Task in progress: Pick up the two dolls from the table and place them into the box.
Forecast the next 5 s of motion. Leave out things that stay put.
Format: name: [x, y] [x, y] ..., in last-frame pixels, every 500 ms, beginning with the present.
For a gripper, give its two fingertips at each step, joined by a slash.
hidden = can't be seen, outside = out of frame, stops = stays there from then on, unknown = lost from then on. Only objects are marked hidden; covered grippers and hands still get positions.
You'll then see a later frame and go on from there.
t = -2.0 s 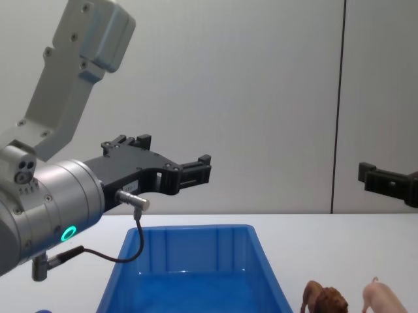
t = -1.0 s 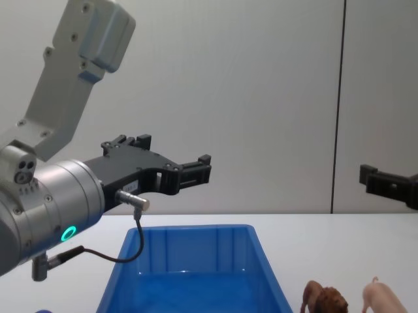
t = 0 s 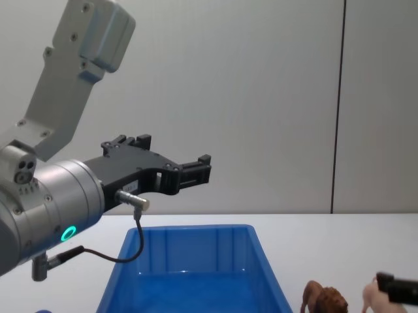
pink toy pig: [385, 304] [385, 304] [382, 284] [378, 265] [341, 214] [273, 236] [185, 297] [167, 310] stops
robot's right gripper: [378, 282]/outside outside/[414, 300] outside [375, 295]/[394, 287] [336, 227]/[353, 217] [275, 216]/[290, 206] [219, 237]/[253, 214] [246, 234]/[287, 205] [295, 259]/[338, 230] [316, 302]/[360, 274] outside/[346, 303]

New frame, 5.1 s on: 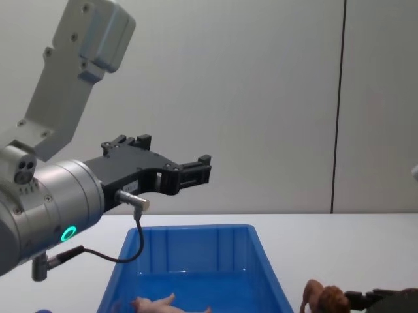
pink toy pig: [167, 310] [167, 310] [167, 310] [160, 308] [152, 307] stops
brown toy lion: [326, 303] [317, 256] [308, 208] [257, 236] [215, 299] [219, 302] stops
robot's left gripper: [146, 141]/[202, 161] [146, 141]/[202, 161] [146, 141]/[202, 161] [146, 141]/[202, 161] [146, 141]/[202, 161] [146, 141]/[202, 161] [141, 142]/[196, 163] [88, 163]/[146, 187] [27, 228]/[89, 253] [10, 280]/[72, 304] [17, 312]/outside
robot's right gripper: outside/[344, 301] [320, 282]/[340, 271] [299, 211]/[319, 199] [254, 193]/[275, 181] [225, 226]/[265, 202] [271, 234]/[312, 206] [302, 239]/[342, 211] [311, 241]/[351, 212] [314, 241]/[354, 213] stops

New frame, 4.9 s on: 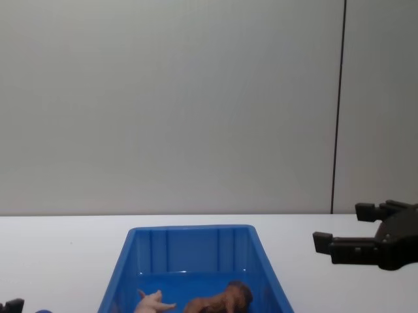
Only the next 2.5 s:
blue rubber duck: [43, 312] [46, 312] [46, 312] [73, 237] [165, 273] [212, 269]
robot's left gripper: [16, 306]/outside outside [31, 312]/outside [64, 235]/[86, 247] [137, 185]/[172, 208] [169, 152]/[217, 181]

